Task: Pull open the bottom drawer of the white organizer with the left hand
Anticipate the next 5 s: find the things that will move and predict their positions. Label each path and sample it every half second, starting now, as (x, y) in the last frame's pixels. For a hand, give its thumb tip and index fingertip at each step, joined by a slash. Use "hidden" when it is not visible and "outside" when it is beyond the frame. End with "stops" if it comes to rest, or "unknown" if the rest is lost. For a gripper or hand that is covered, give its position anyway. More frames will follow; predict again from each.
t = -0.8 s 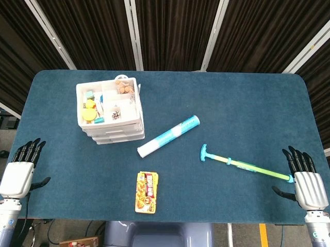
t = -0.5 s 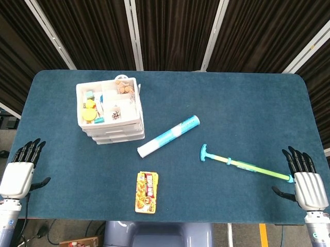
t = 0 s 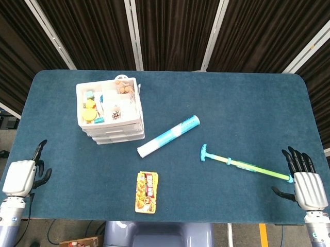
clear bottom drawer: (118, 122) (118, 122) (118, 122) (118, 122) (118, 122) (118, 122) (118, 122) (118, 122) (118, 122) (118, 126) (118, 129)
left robot hand: (51, 169)/(46, 140) (82, 168)/(77, 143) (110, 166)/(105, 145) (123, 163)/(117, 143) (127, 160)/(120, 142) (127, 157)/(121, 141) (129, 157)/(123, 141) (131, 156)/(123, 140) (132, 154)/(127, 140) (132, 158)/(129, 146) (127, 163)/(127, 149)

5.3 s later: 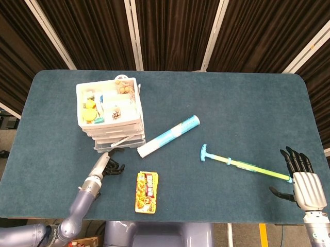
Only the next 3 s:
clear bottom drawer: (118, 129) (118, 129) (118, 130) (119, 135) (120, 143) (120, 146) (120, 147)
blue and white plastic wrap roll: (169, 136) (169, 136) (169, 136) (170, 139) (174, 144) (176, 146) (176, 146)
white marker with blue cap: (126, 139) (126, 139) (126, 140) (127, 144) (127, 152) (127, 156) (127, 156)
left robot hand: (124, 165)/(124, 150) (119, 155)/(120, 139) (114, 159)/(115, 145) (114, 164)/(115, 152) (114, 170)/(116, 160) (112, 174)/(112, 155) (105, 175)/(104, 144)

